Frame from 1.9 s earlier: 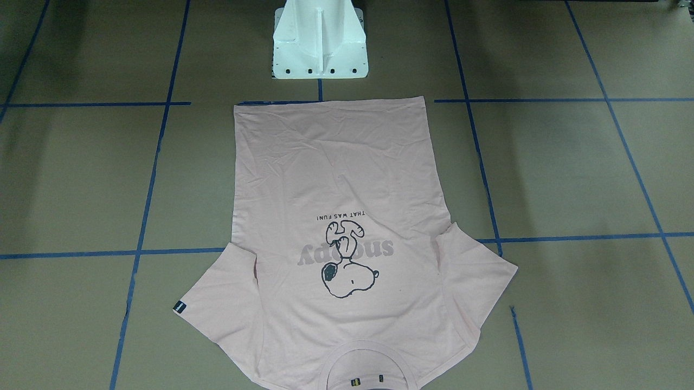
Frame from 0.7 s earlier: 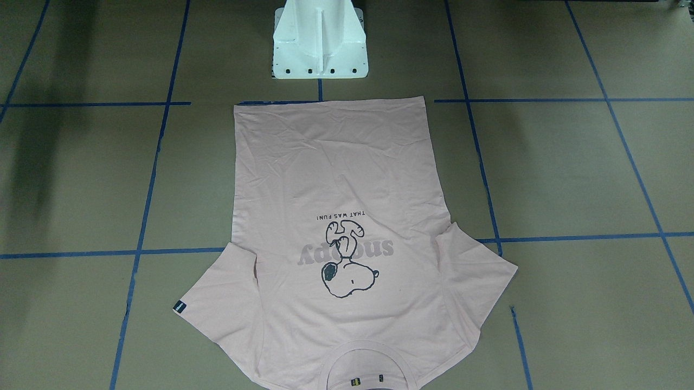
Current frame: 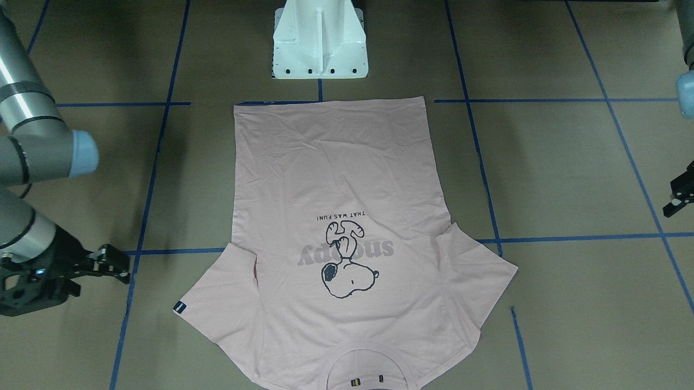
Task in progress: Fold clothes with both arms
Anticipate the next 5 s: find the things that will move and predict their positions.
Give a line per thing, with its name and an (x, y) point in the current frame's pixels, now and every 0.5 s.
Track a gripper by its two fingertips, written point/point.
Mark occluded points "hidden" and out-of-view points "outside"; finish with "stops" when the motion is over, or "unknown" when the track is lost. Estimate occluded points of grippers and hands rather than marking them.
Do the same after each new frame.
robot's left gripper: outside/(652, 222) (671, 252)/(625, 238) (670, 254)/(624, 240) (669, 254)/(624, 240) (669, 254)/(624, 240) (669, 254)/(624, 240) (670, 254)/(625, 240) (670, 255)/(625, 241) (652, 260)/(608, 249) (575, 269)/(533, 267) (534, 266)/(496, 269)
robot's right gripper: (152, 283)/(106, 294) (192, 297)/(148, 306) (194, 302)/(153, 310) (202, 305)/(165, 311) (194, 307)/(179, 310) (198, 314)/(197, 314) (257, 300)/(256, 300) (299, 299)/(299, 299) (326, 291)/(296, 298) (319, 272)/(273, 275) (246, 271)/(197, 276)

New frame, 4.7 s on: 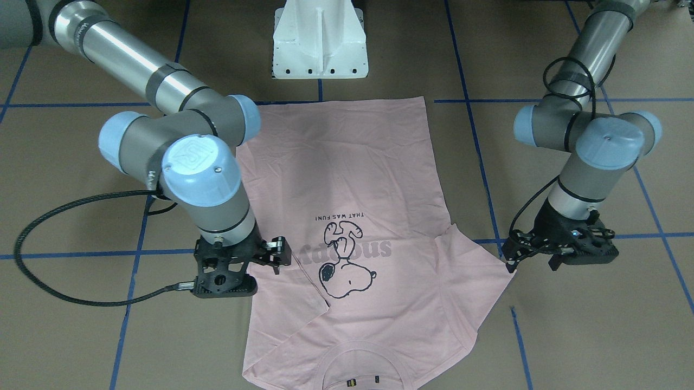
robot's left gripper: (551, 268)/(511, 270) (529, 267)/(492, 270) (527, 268)/(493, 271) (518, 271)/(499, 273) (502, 272)/(501, 272) (452, 267)/(452, 267) (401, 276)/(401, 276) (395, 274)/(387, 276) (394, 258)/(360, 263) (417, 211)/(381, 217) (434, 167)/(399, 172)
robot's right gripper: (280, 272)/(232, 275) (237, 270)/(187, 276) (236, 270)/(187, 275) (237, 269)/(189, 274) (238, 269)/(189, 274) (238, 269)/(190, 274) (239, 268)/(190, 273) (238, 267)/(190, 272) (252, 242)/(207, 245) (254, 176)/(215, 177) (263, 119)/(228, 117)

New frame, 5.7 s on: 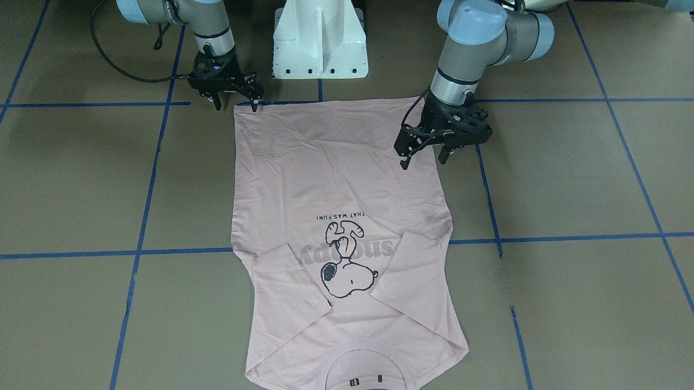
robot's left gripper: (439, 164)/(404, 168) (439, 164)/(404, 168) (439, 164)/(404, 168) (439, 164)/(404, 168) (457, 153)/(423, 158) (453, 121)/(424, 129) (439, 104)/(412, 114) (436, 99)/(410, 109) (433, 99)/(410, 108) (426, 103)/(415, 107) (419, 100)/(418, 100)
robot's right gripper: (254, 113)/(221, 112) (255, 113)/(222, 112) (251, 114)/(227, 113) (240, 114)/(239, 114) (244, 107)/(243, 107) (247, 105)/(246, 105) stops

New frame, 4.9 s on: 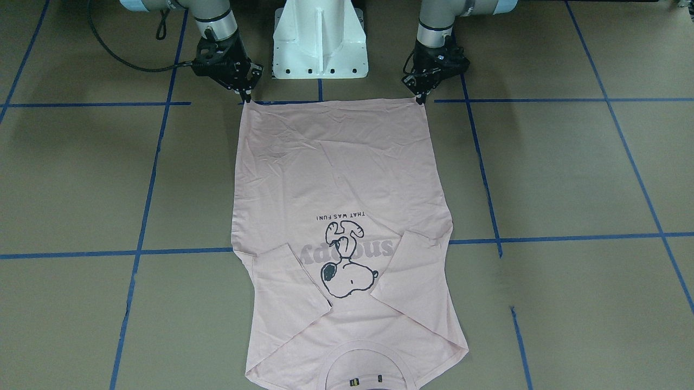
pink Snoopy T-shirt: (343, 251) (336, 225) (331, 200) (330, 200) (329, 200) (330, 212) (331, 225) (332, 236) stops
robot's left gripper: (419, 103)/(419, 103) (420, 88)/(419, 88) (417, 54)/(416, 55) (413, 30)/(413, 30) (425, 70)/(424, 70) (451, 155)/(450, 155) (464, 234)/(463, 234) (465, 258)/(465, 258) (461, 265)/(460, 265) (456, 266)/(454, 266) (468, 259)/(440, 265)
robot's right gripper: (248, 103)/(248, 103) (243, 92)/(243, 92) (233, 53)/(233, 53) (227, 45)/(226, 45) (230, 95)/(229, 96) (217, 189)/(216, 189) (210, 259)/(209, 259) (214, 304)/(213, 304) (216, 309)/(215, 309) (229, 303)/(220, 303) (249, 279)/(207, 281)

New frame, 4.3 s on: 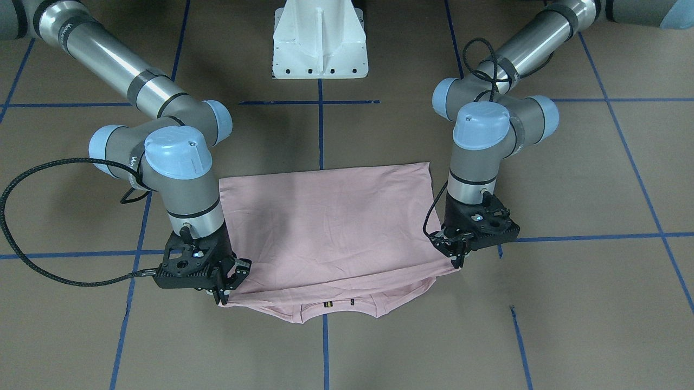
pink Snoopy T-shirt: (332, 239) (332, 240) (332, 241) (332, 241) (332, 241) (330, 239) (318, 228) (306, 217) (291, 196) (274, 161) (270, 153)
robot's left gripper: (457, 266)/(456, 266) (465, 263)/(444, 267) (467, 243)/(427, 250) (462, 223)/(420, 229) (458, 220)/(416, 226) (457, 218)/(415, 225) (457, 218)/(416, 225) (456, 217)/(414, 223) (451, 210)/(410, 216) (444, 198)/(403, 202) (416, 173)/(380, 179)
robot's right gripper: (224, 305)/(222, 305) (246, 290)/(210, 292) (247, 235)/(203, 236) (247, 187)/(209, 185) (247, 183)/(210, 180) (242, 188)/(208, 185) (231, 188)/(223, 188) (218, 172)/(218, 172) (212, 105)/(211, 105) (233, 54)/(222, 55) (246, 63)/(215, 65)

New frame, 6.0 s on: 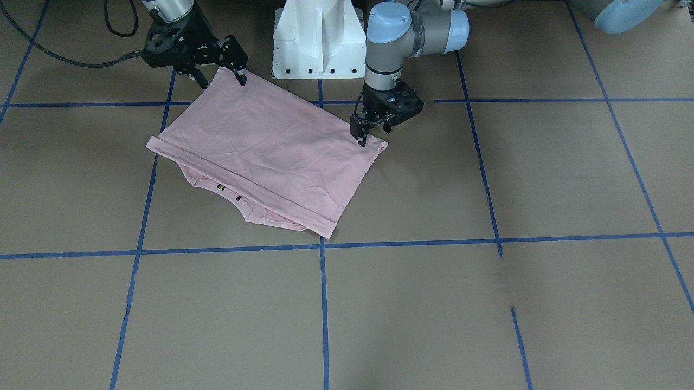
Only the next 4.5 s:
pink Snoopy T-shirt: (270, 153) (270, 153) (270, 153) (279, 165) (290, 180) (300, 196) (307, 214) (310, 219) stops
robot's left gripper: (386, 133)/(362, 146) (387, 139)/(368, 150) (379, 149)/(379, 150) (389, 164)/(389, 165) (395, 206)/(394, 206) (391, 250)/(390, 250) (383, 294)/(382, 295) (386, 309)/(384, 310) (398, 295)/(360, 304) (403, 226)/(370, 235)
robot's right gripper: (244, 85)/(208, 88) (243, 85)/(207, 89) (243, 86)/(207, 90) (243, 87)/(206, 90) (240, 89)/(204, 92) (238, 93)/(201, 95) (236, 100)/(200, 101) stops

